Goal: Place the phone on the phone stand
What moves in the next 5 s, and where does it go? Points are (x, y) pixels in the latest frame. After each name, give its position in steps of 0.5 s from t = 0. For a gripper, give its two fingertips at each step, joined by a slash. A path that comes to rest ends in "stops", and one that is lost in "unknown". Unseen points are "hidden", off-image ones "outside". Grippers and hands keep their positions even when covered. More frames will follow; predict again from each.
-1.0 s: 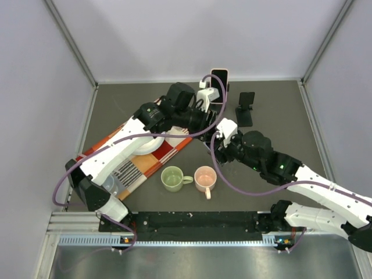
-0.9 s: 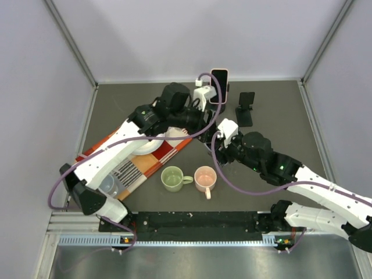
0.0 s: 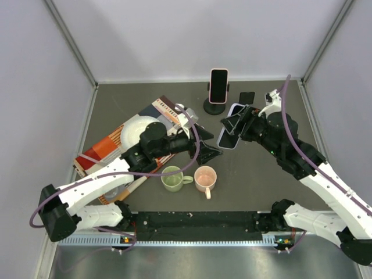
phone with lavender case: (231, 126) (233, 127) (245, 115) (256, 101) (253, 96) (251, 91) (250, 90) (249, 92) (248, 96) stops
robot's left gripper: (213, 136)/(222, 150) (221, 131)/(229, 144) (204, 124)/(215, 136) (174, 121)/(188, 131) (169, 120)/(183, 131) stops
robot's right gripper: (223, 120)/(237, 124) (222, 122)/(234, 126) (242, 107)/(257, 110) (241, 99)/(256, 98) (241, 83)/(256, 82) (244, 85)/(258, 84) (242, 86)/(256, 86) (241, 86)/(255, 86) (239, 92)/(253, 92) stops

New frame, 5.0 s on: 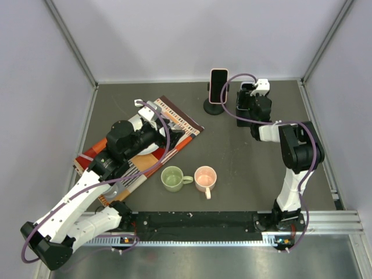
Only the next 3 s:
robot's right gripper: (239, 92)/(253, 92) (239, 92)/(253, 92) (237, 93)/(255, 92) (239, 90)/(258, 90) (246, 77)/(267, 77) (268, 69)/(293, 72) (267, 97)/(290, 101)

